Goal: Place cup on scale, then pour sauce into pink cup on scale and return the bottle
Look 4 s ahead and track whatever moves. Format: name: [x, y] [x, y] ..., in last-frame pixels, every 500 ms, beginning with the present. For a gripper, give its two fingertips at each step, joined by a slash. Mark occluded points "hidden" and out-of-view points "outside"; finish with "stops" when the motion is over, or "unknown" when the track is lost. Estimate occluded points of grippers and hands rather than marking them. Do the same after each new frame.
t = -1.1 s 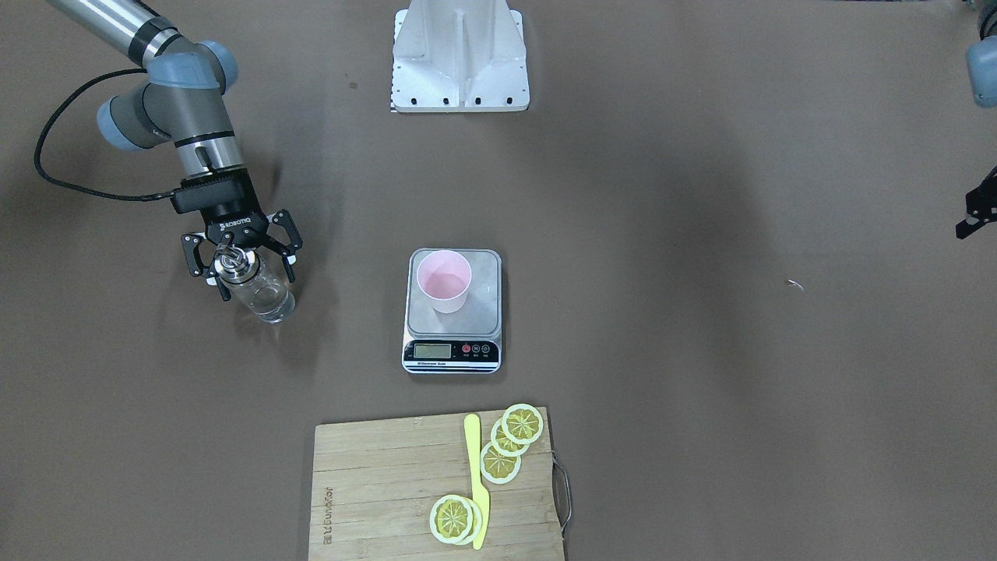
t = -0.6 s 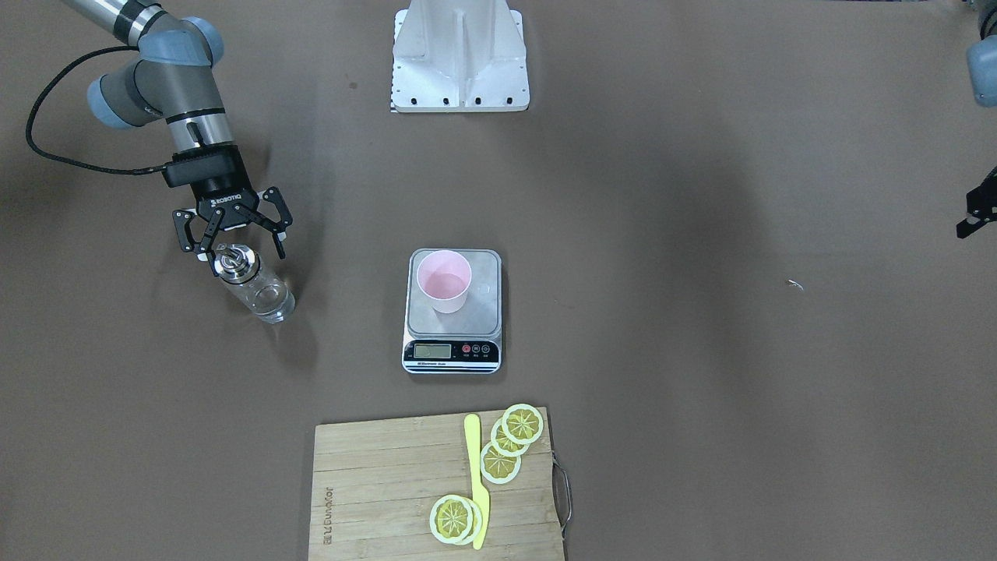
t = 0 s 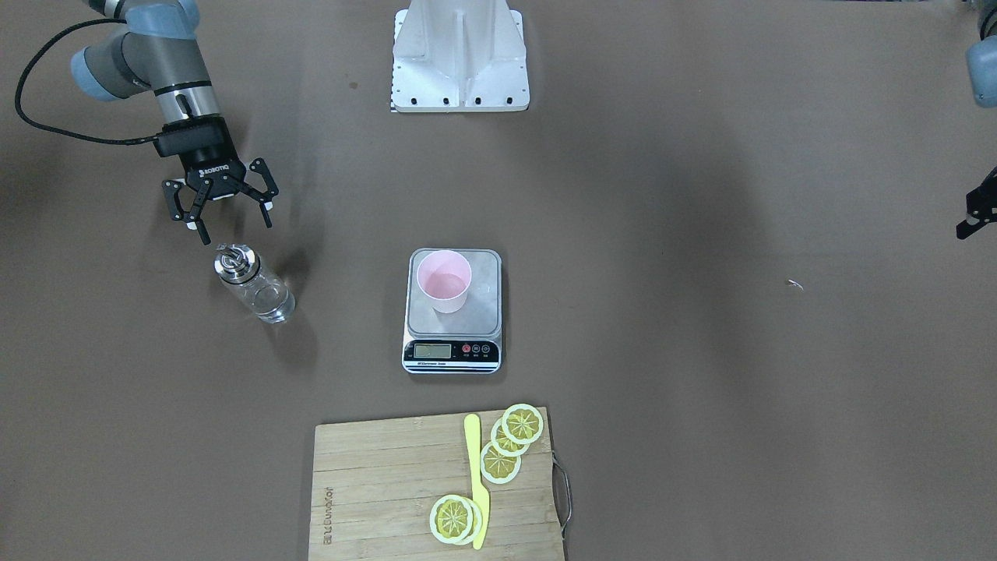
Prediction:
robot's left gripper: outside/[945, 238] outside/[945, 238] outside/[945, 238] outside/[952, 235] outside/[975, 226] outside/[992, 227] outside/[995, 228] outside outside
robot's right gripper: [268, 229]/[210, 243] [214, 201]/[153, 215] [144, 228]/[77, 245] [46, 297]/outside outside outside outside outside outside

